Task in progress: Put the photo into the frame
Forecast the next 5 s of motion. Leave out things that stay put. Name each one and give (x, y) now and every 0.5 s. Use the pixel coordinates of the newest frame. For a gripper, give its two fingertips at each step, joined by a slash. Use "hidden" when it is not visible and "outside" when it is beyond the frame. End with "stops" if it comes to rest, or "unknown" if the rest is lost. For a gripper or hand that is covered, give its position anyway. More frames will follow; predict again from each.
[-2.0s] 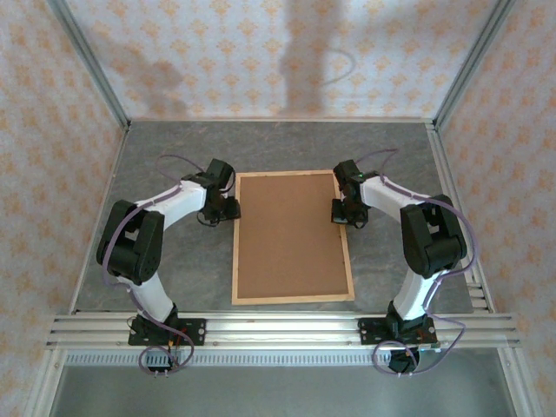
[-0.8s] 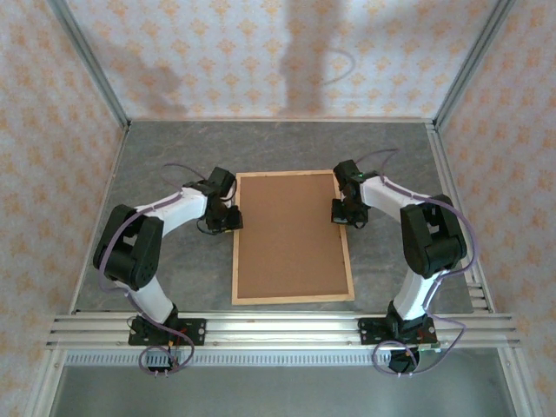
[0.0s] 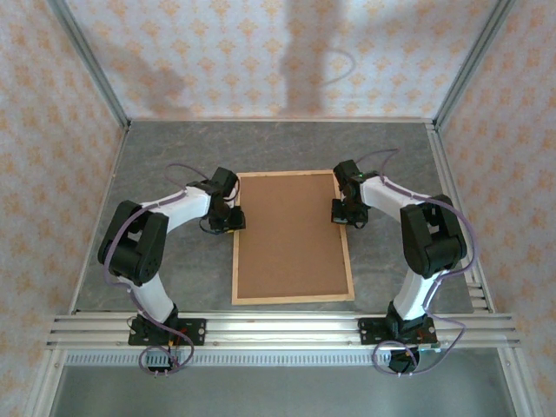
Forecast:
robot's left gripper: (235, 230)/(242, 228) (236, 230)/(244, 229) (236, 230)/(245, 229) (230, 224)/(245, 221) (229, 227)/(236, 225) (233, 228)/(240, 227) (235, 230)/(243, 229) (234, 232)/(243, 231) (235, 232)/(244, 232) (235, 231)/(248, 229) (224, 237)/(241, 236)

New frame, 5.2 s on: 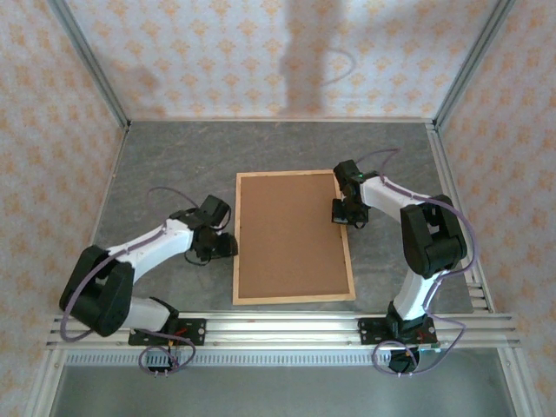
robot's left gripper: (218, 255)/(233, 252) (224, 269)/(234, 268) (231, 271)/(240, 271) (232, 272)/(244, 272) (231, 272)/(245, 274) (230, 272)/(247, 275) (231, 271)/(249, 275) stops

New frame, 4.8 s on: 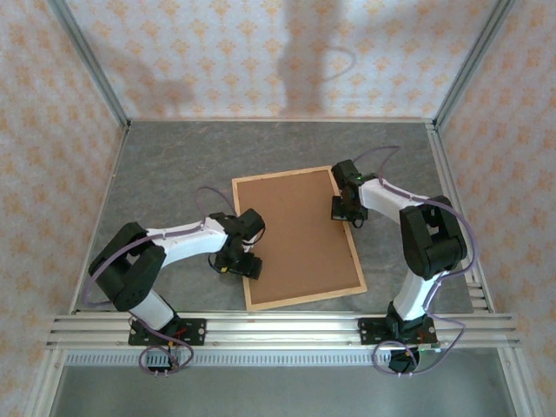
wooden picture frame with brown backing: (294, 235) (287, 232) (281, 230) (281, 230) (281, 230) (281, 230) (281, 229) (280, 228) stops
robot's left gripper: (230, 270)/(253, 276) (228, 262)/(252, 266) (212, 221)/(234, 218) (215, 191)/(226, 190) (221, 191)/(231, 190) (224, 189)/(232, 188) (226, 187)/(236, 187) (226, 186)/(239, 189) (223, 185)/(238, 188) (211, 188)/(232, 185) (223, 220)/(242, 214)
robot's right gripper: (344, 217)/(344, 217) (344, 217)/(344, 217) (335, 218)/(335, 218) (334, 218)/(334, 218) (334, 218)/(334, 218) (334, 218)/(334, 218) (334, 218)/(334, 218) (334, 218)/(334, 218) (334, 218)/(334, 218) (334, 218)/(334, 218) (331, 210)/(331, 210)

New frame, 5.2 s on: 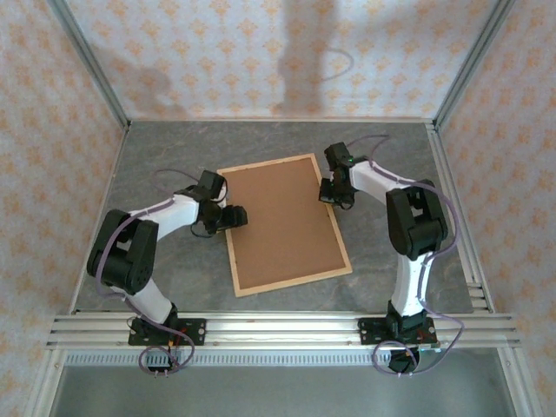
wooden picture frame with brown backing: (280, 222) (286, 222) (291, 222) (293, 225) (297, 231) (297, 231) (293, 228) (290, 229) (287, 231) stops
robot's left gripper: (227, 227)/(245, 222) (242, 244)/(259, 241) (206, 183)/(227, 176) (220, 184)/(238, 180) (220, 214)/(232, 210) (227, 202)/(244, 199) (224, 208)/(230, 207) (215, 222)/(219, 221) stops
robot's right gripper: (328, 202)/(328, 202) (313, 185)/(317, 185) (322, 181)/(341, 181) (325, 198)/(345, 199) (355, 211)/(380, 218) (353, 229)/(377, 241) (347, 213)/(368, 224) (358, 219)/(378, 225) (359, 228)/(375, 230) (354, 228)/(367, 230) (351, 227)/(361, 229)

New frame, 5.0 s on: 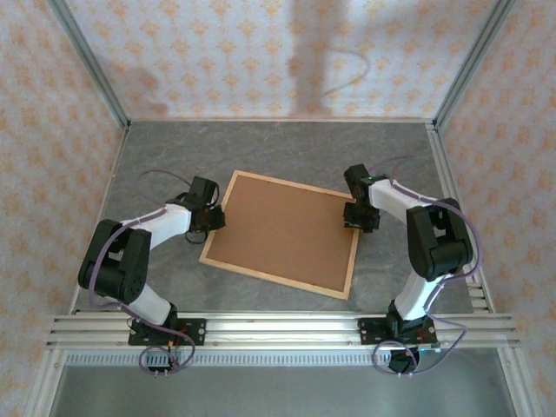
robot's right gripper: (351, 227)/(360, 229) (347, 227)/(357, 229) (347, 223)/(362, 226) (349, 247)/(361, 249) (349, 268)/(361, 269) (346, 270)/(357, 272) (342, 271)/(351, 273) (341, 272)/(350, 274) (341, 272)/(350, 275) (339, 271)/(350, 275) (338, 262)/(354, 268)

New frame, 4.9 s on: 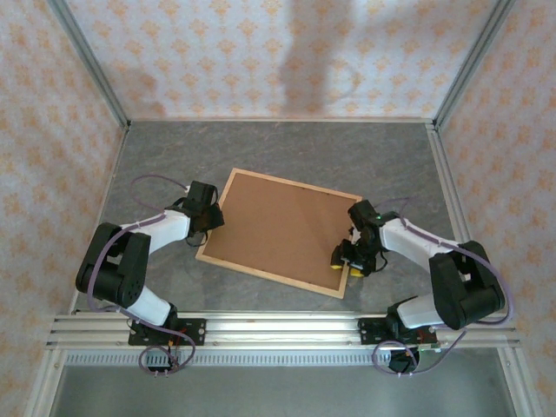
wooden picture frame with brown backing: (283, 229) (285, 228) (286, 229) (287, 229) (288, 228) (288, 228) (288, 228) (295, 235) stops
robot's left gripper: (213, 220)/(215, 219) (214, 221)/(216, 221) (205, 225)/(217, 221) (208, 197)/(218, 194) (213, 205)/(220, 204) (218, 207)/(225, 206) (219, 208)/(226, 208) (221, 220)/(229, 220) stops
robot's right gripper: (336, 266)/(351, 272) (344, 235)/(358, 241) (354, 228)/(358, 229) (356, 226)/(358, 226) (356, 226)/(358, 226) (356, 225)/(358, 226) (357, 225)/(359, 225) (363, 228)/(364, 228) stops

